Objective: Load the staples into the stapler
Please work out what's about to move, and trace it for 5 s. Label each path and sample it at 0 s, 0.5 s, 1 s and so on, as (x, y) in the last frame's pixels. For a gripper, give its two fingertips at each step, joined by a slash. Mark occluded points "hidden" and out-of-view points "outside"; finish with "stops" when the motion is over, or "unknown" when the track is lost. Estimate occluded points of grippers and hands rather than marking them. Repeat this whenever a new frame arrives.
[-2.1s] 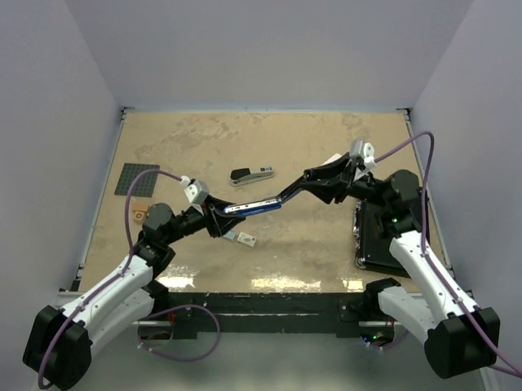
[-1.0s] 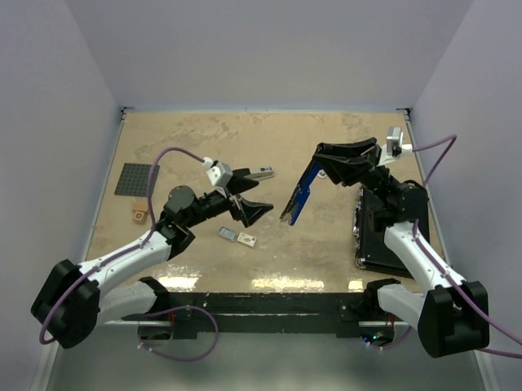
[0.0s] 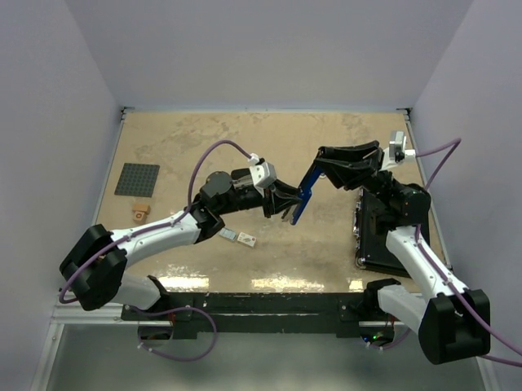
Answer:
blue stapler: (305, 191) (296, 202) (286, 196) (279, 199) stops
robot's left gripper: (300, 193)/(302, 198) (290, 204)/(292, 208) (281, 195)/(284, 198) (276, 197)/(280, 200) (270, 194)/(281, 202) (241, 190)/(258, 199) (223, 222)/(232, 226) (223, 228)/(232, 231) (223, 231)/(231, 235) stops
robot's right gripper: (316, 158)/(320, 148) (318, 173)/(325, 166) (326, 178)/(344, 176) (329, 182)/(351, 183) (327, 185)/(351, 186) stops

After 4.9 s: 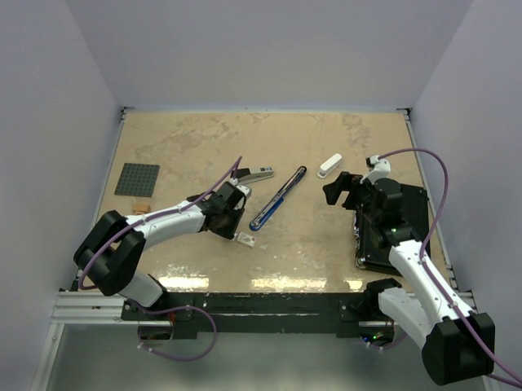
small staple tray: (228, 234) (224, 232) (216, 231) (213, 230) (213, 230) (213, 230) (213, 230) hidden (213, 230) stops
robot's left gripper: (226, 232)/(232, 235) (223, 230)/(228, 232) (216, 229)/(220, 230) (211, 229)/(218, 229) (207, 228)/(216, 229) (210, 226)/(221, 228) (210, 228)/(220, 230) (212, 228)/(219, 230) (211, 228)/(218, 230) (207, 225)/(218, 228) (207, 225)/(215, 227)

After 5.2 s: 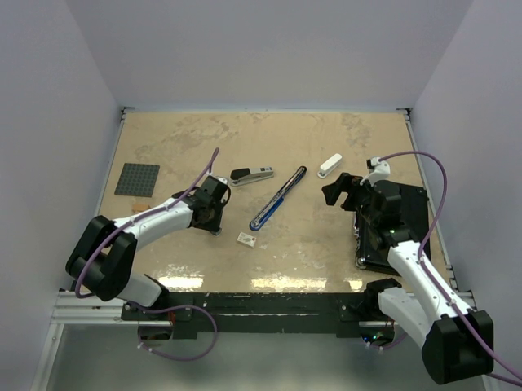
robot's left gripper: (207, 226)/(215, 227) (211, 223)/(218, 224) (212, 226)/(219, 227) (213, 227)/(219, 229) (214, 228)/(217, 228) (227, 211)/(230, 212) (262, 206)/(265, 208) (268, 205)/(271, 207) stops

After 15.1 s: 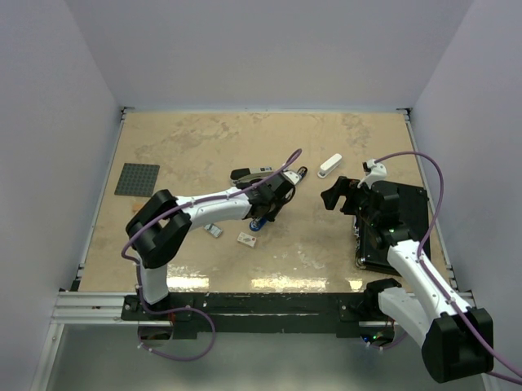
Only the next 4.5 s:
robot's left gripper: (266, 208)/(272, 213) (267, 210)/(272, 213) (265, 209)/(270, 213) (266, 208)/(270, 212) (266, 209)/(268, 211) (266, 208)/(269, 211) (285, 219)/(288, 221) (283, 235)/(286, 237) (276, 229)/(290, 238) (278, 221)/(291, 229)
robot's right gripper: (323, 193)/(346, 195) (323, 193)/(346, 195) (323, 193)/(346, 195) (322, 193)/(346, 195) (322, 193)/(346, 195) (323, 192)/(346, 194) (326, 191)/(350, 195) (337, 179)/(365, 181) (332, 182)/(362, 182) (371, 170)/(407, 177)

